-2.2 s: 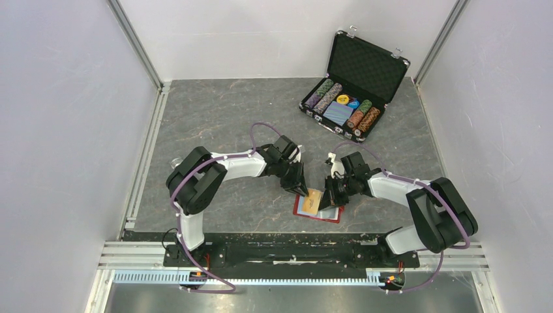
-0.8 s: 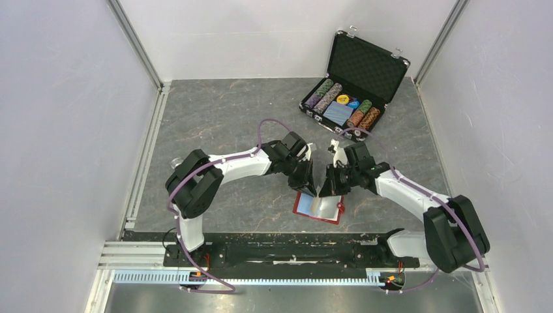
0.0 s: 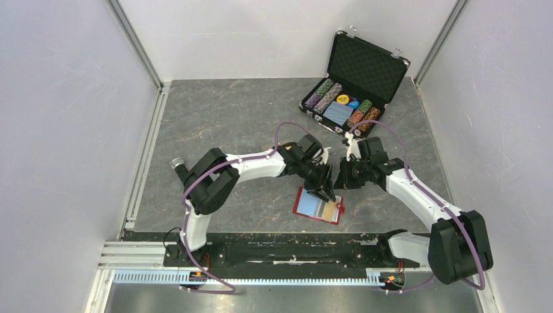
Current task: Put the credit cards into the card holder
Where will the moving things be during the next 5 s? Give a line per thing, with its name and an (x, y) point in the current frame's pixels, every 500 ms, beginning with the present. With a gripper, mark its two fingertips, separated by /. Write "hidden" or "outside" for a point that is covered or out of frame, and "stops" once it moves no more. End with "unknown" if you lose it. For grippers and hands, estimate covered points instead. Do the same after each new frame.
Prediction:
orange credit card: (289, 155) (289, 155) (289, 155) (289, 157) (291, 164) (293, 174) (292, 178) stops
clear tray of cards: (273, 159) (273, 159) (273, 159) (273, 160) (274, 165) (276, 172) (274, 175) stops
robot's left gripper: (329, 200)/(335, 200) (315, 190)/(321, 188) (284, 171)/(291, 168) (265, 170)/(275, 169) (265, 171)/(275, 170) (267, 170)/(277, 168) (278, 177)/(286, 176) (281, 176)/(287, 175) (284, 176)/(284, 176) (287, 176)/(290, 176) (284, 176)/(285, 176)
robot's right gripper: (334, 186)/(335, 186) (330, 188)/(333, 188) (307, 154)/(318, 153) (285, 152)/(294, 150) (286, 170)/(292, 167) (281, 171)/(291, 166) (307, 183)/(315, 182) (295, 181)/(301, 181) stops

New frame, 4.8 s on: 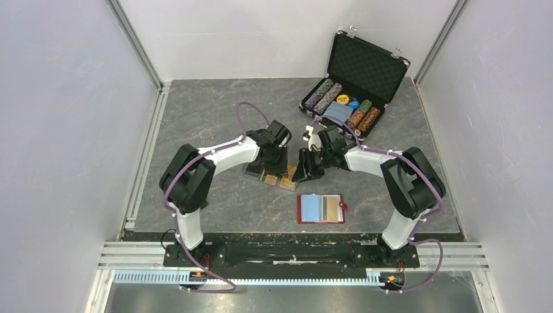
robot's right gripper: (293, 180)/(298, 180) (294, 181)/(299, 181) (294, 181)/(299, 181) (294, 181)/(299, 181) (294, 182)/(300, 182) (294, 182)/(300, 182) (297, 177)/(306, 176) (298, 164)/(306, 161) (292, 170)/(293, 170) (295, 174)/(295, 174) (295, 174)/(295, 174)

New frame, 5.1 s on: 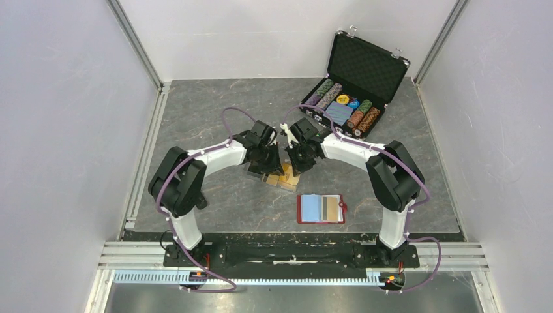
orange credit card: (290, 175) (292, 173) (291, 170) (290, 163) (296, 157) (301, 153) (322, 154) (337, 165) (337, 168) (335, 170) (326, 186)
clear tray of cards: (274, 174) (275, 174) (276, 175) (276, 175) (276, 175) (276, 175) (276, 175) (275, 174) (264, 167) (256, 160) (256, 156)
robot's left gripper: (283, 174)/(283, 174) (291, 171)/(292, 170) (291, 170)/(291, 170) (287, 160)/(287, 160) (295, 153)/(295, 153) (295, 153)/(297, 152) (305, 167)/(309, 166) (311, 184)/(315, 185) (294, 176)/(297, 177) (293, 165)/(300, 166) (292, 186)/(297, 187)
robot's right gripper: (295, 174)/(295, 174) (295, 174)/(295, 174) (297, 170)/(301, 169) (304, 153)/(319, 152) (302, 154)/(307, 154) (303, 156)/(303, 156) (328, 155)/(328, 155) (341, 166)/(341, 166) (340, 169)/(340, 169) (338, 171)/(338, 171) (329, 186)/(329, 186)

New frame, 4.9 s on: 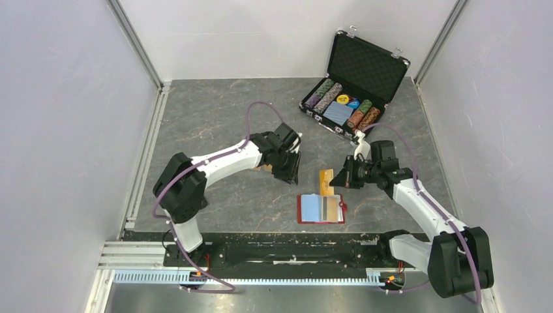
orange credit card: (327, 182) (325, 203) (326, 205) (324, 208) (322, 208) (323, 207) (328, 206) (325, 210) (323, 210) (319, 209) (312, 208)
robot's left gripper: (292, 183)/(297, 184) (297, 212)/(300, 212) stops
robot's right gripper: (330, 183)/(330, 183) (328, 204)/(328, 204) (329, 206)/(329, 206) (326, 209)/(326, 209) (325, 210)/(325, 210) (327, 207)/(327, 207) (332, 206)/(332, 206) (329, 212)/(329, 212) (326, 211)/(326, 211) (321, 209)/(321, 209) (315, 209)/(316, 210)

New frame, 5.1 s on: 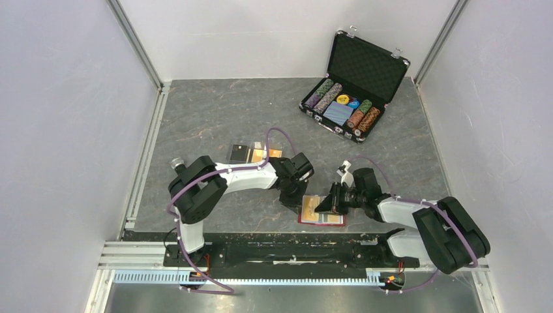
orange credit card: (311, 208) (313, 208) (314, 208) (314, 208) (315, 207) (318, 207) (321, 209) (327, 210) hidden hidden hidden
robot's left gripper: (299, 211)/(299, 211) (293, 203)/(296, 203) (306, 196)/(312, 197) (306, 203)/(311, 202) (309, 205)/(314, 204) (314, 204)/(314, 204) (319, 200)/(323, 199) (334, 202)/(339, 201) (321, 180)/(325, 178) (266, 145)/(269, 140) (229, 141)/(237, 138)
robot's right gripper: (315, 210)/(315, 211) (311, 207)/(322, 209) (318, 203)/(321, 203) (322, 211)/(322, 211) (322, 211)/(322, 211) (322, 205)/(322, 205) (329, 185)/(329, 185) (336, 185)/(337, 185) (331, 184)/(337, 184) (315, 175)/(326, 175) (292, 161)/(305, 160)

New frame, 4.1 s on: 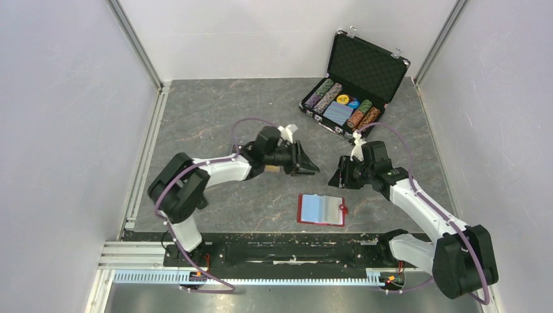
clear tray of cards: (257, 156) (257, 157) (257, 157) (258, 156) (275, 164) (293, 173) stops
robot's left gripper: (315, 172)/(319, 170) (258, 145)/(262, 140) (227, 144)/(234, 141) (232, 158)/(232, 157) (254, 170)/(254, 170) (268, 177)/(268, 177) stops
robot's right gripper: (329, 183)/(336, 183) (311, 173)/(323, 173) (292, 161)/(305, 160) (291, 162)/(297, 161) (286, 162)/(291, 162) (281, 171)/(293, 170) (278, 177)/(291, 174) (277, 179)/(284, 177) (279, 176)/(281, 176) stops

